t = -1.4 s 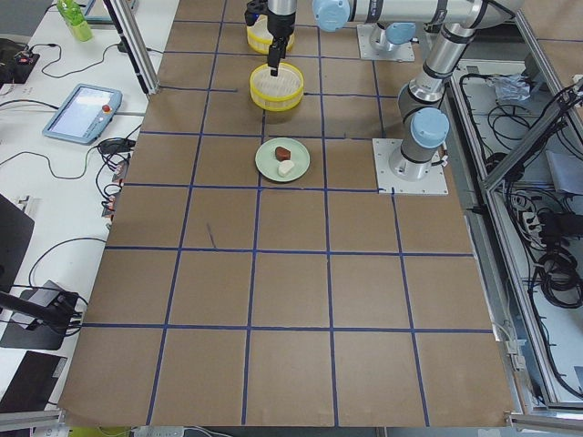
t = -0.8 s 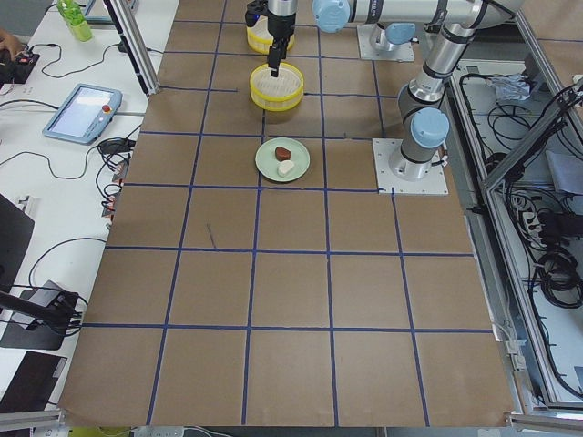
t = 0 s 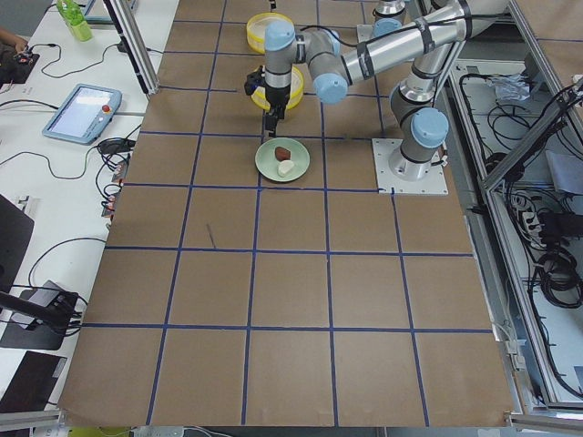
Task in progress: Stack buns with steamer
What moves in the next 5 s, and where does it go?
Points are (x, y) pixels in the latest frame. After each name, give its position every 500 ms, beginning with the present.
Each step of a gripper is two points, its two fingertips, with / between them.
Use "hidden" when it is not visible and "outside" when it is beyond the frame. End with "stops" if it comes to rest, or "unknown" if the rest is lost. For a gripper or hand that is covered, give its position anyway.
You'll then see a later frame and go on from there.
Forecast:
white bun: (286, 168) (286, 168) (286, 167) (284, 161) (282, 155) (278, 135) (273, 112) (269, 89) (269, 89) (269, 89) hidden
yellow steamer basket: (271, 34) (271, 34) (271, 34) (271, 30) (271, 27) (270, 29) (268, 32) (267, 36) (267, 47) (268, 58) (270, 67)
left gripper: (271, 136)/(271, 129) (275, 155)/(274, 148) (279, 173)/(277, 166) (280, 164)/(278, 158) (280, 155)/(279, 149) (278, 135)/(277, 128) (275, 111)/(274, 105) (272, 89)/(271, 82) (264, 102)/(264, 96) (262, 122)/(261, 116) (268, 146)/(266, 139)
right gripper: outside outside (271, 21)/(271, 15) (270, 17)/(270, 12) (269, 13)/(269, 10) (268, 15)/(268, 12) (266, 18)/(266, 14) (265, 21)/(265, 18) (265, 32)/(265, 29) (267, 43)/(267, 39) (271, 51)/(270, 48)

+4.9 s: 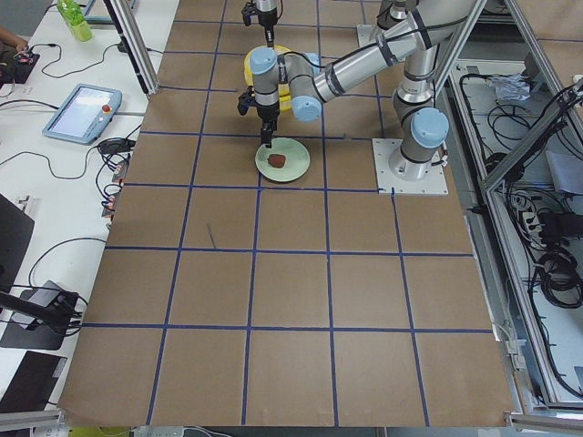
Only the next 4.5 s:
brown bun: (276, 160) (274, 149) (272, 138) (270, 126) (270, 101) (270, 75) (272, 67) (274, 67) (273, 66) (269, 66)
left gripper: (268, 147)/(266, 141) (269, 141)/(267, 135) (270, 135)/(268, 128) (271, 129)/(270, 121) (273, 103)/(271, 97) (274, 76)/(273, 70) (274, 68)/(273, 62) stops

